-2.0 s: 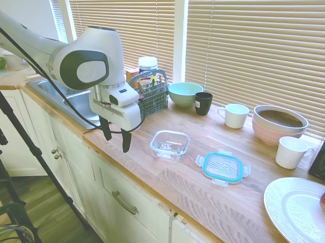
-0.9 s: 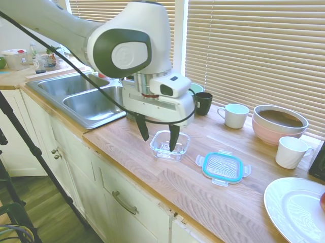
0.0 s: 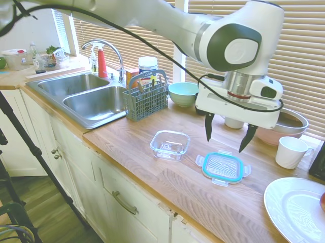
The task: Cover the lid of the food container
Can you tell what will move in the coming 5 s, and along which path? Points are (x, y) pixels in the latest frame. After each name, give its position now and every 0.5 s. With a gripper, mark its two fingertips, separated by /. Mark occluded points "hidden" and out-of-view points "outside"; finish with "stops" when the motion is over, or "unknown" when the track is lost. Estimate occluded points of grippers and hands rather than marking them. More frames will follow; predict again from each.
clear lid with blue rim: (223, 168) (223, 168) (223, 168) (223, 168) (223, 168) (223, 168) (221, 167) (218, 166) (214, 165) (211, 163) (211, 157)
gripper: (239, 148)/(212, 139) (246, 151)/(220, 141) (250, 152)/(225, 143) (254, 160)/(230, 150) (254, 170)/(230, 158) (249, 173)/(226, 161) (248, 171)/(225, 160) (246, 171)/(226, 161) (240, 169)/(229, 163) (234, 165)/(231, 163) (231, 158)/(231, 158)

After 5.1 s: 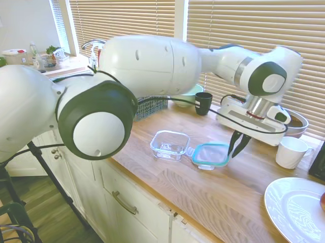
clear lid with blue rim: (211, 155) (203, 142) (198, 135) (190, 134) (189, 129) (182, 127) (176, 132) (172, 137) (173, 143) (173, 149) (174, 153)
glass food container: (170, 145) (169, 145) (168, 145) (167, 145) (167, 145) (167, 145) (168, 146) (169, 148) (170, 151) (172, 155) (173, 157)
gripper: (232, 152)/(232, 152) (221, 131)/(221, 131) (208, 121)/(208, 121) (193, 117)/(193, 117) (189, 108)/(189, 108) (180, 105)/(180, 105) (164, 117)/(164, 117) (151, 126)/(151, 126) (151, 134)/(151, 134) (151, 139)/(151, 139) (152, 145)/(152, 145)

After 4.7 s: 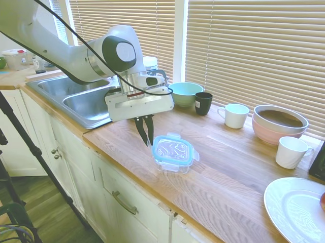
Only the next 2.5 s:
clear lid with blue rim: (173, 151) (174, 153) (175, 154) (177, 154) stops
gripper: (152, 141)/(152, 141) (152, 145)/(152, 145) (154, 145)/(154, 145) (156, 146)/(156, 146) (160, 146)/(154, 147) (162, 135)/(148, 136)

